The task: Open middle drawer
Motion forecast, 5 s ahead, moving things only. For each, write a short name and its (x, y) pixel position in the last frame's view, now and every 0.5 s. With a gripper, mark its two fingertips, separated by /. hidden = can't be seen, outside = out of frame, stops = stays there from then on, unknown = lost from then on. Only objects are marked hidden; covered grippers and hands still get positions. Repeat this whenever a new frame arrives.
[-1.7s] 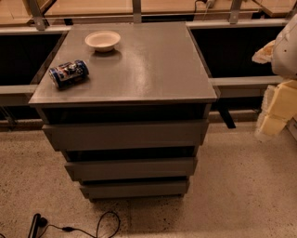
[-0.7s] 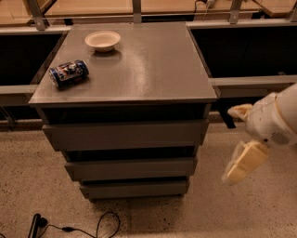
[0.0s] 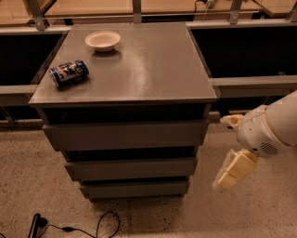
robot gripper: (221, 120)/(215, 188) (207, 130)/(200, 195) (193, 140)/(186, 202) (192, 137)/(183, 197) (186, 147)/(180, 203) (181, 158)/(177, 209) (175, 159)/(174, 208) (169, 156)/(171, 202) (168, 155)/(169, 195) (167, 158)/(167, 192) (163, 170)/(164, 197)

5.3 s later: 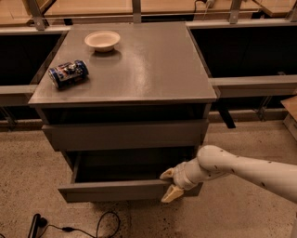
grey drawer: (131, 175) (131, 181) (131, 184) (131, 184) (131, 184) (131, 184) (131, 185) (131, 189) stops
robot gripper: (161, 178)/(162, 201) (156, 177)/(162, 217) (152, 184)/(158, 218) (151, 182)/(152, 194) (148, 181)/(148, 184) (143, 183)/(144, 187) (138, 192)/(140, 197) (134, 200)/(135, 205) (129, 203)/(131, 207) (130, 192)/(132, 196) (131, 187)/(134, 195)

